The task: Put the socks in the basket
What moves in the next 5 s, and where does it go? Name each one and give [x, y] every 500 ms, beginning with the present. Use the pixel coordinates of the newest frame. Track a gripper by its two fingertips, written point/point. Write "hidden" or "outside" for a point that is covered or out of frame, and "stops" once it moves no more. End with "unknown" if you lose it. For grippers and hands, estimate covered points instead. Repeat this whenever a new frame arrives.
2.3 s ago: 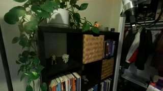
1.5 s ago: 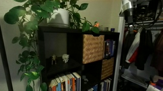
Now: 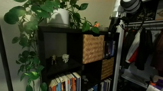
gripper: [112, 37]/[109, 37] [105, 36]/[102, 37] [101, 34]/[100, 36] [97, 35]/[97, 38] [95, 37]/[95, 40] [96, 37]/[96, 40] [100, 37]/[101, 40] [102, 36]/[103, 39] [103, 33]/[102, 34] [103, 26]/[101, 27] [100, 24]/[98, 26]

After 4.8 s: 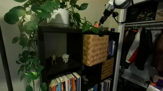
orange and striped sock: [97, 26] [97, 27] [97, 27] [97, 27] [97, 26] [98, 23] [101, 25] [102, 29] [101, 32] [101, 33] hidden
gripper: [102, 24]/[99, 25] [98, 26]/[95, 28] [97, 27]/[95, 29] [97, 27]/[95, 28] [97, 25]/[96, 26] [99, 22]/[98, 22] [102, 24]/[101, 24] [102, 28]/[102, 28] [101, 32]/[100, 32] [101, 32]/[99, 33] [101, 31]/[99, 32]

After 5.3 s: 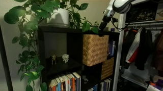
gripper: [102, 31]/[99, 32] [102, 29]/[99, 30] [105, 25]/[101, 26] [103, 26]/[100, 27] [102, 26]/[99, 28] [102, 24]/[99, 27] [101, 27]/[99, 30] [100, 29]/[99, 30] [100, 26]/[99, 27] [101, 27]/[100, 28] [101, 29]/[100, 30]

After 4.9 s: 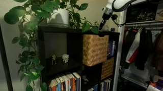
gray sock: [104, 28] [102, 31] [101, 33] [101, 34] [101, 34] [101, 34] [101, 34] hidden hidden hidden hidden
gripper: [101, 29]/[100, 30] [99, 31]/[98, 32] [98, 35]/[97, 36] [97, 36]/[97, 38] [98, 34]/[98, 36] [99, 31]/[97, 33] [100, 30]/[98, 31] [99, 32]/[98, 32] [96, 36]/[95, 36] [93, 36]/[92, 36] [93, 35]/[92, 35]

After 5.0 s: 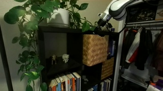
gripper: [93, 35]/[92, 35] [98, 31]/[95, 32] [102, 27]/[99, 28] [104, 26]/[101, 27] [104, 26]/[101, 28] [106, 26]/[103, 27] [107, 26]/[104, 27] [105, 27]/[102, 29] [103, 28]/[100, 30] [102, 28]/[100, 30] [102, 29]/[101, 30]

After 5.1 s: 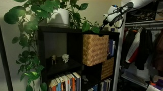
gray sock: [104, 29] [104, 29] [103, 28] [103, 27] [103, 27] [102, 28] [101, 31] [99, 33] [98, 34] [98, 35] hidden
gripper: [102, 29]/[101, 30] [102, 30]/[101, 30] [102, 25]/[102, 25] [102, 22]/[102, 22] [102, 23]/[101, 23] [100, 25]/[100, 25] [99, 31]/[99, 31] [97, 33]/[97, 33] [97, 33]/[96, 33] [99, 28]/[97, 28] [101, 30]/[100, 30]

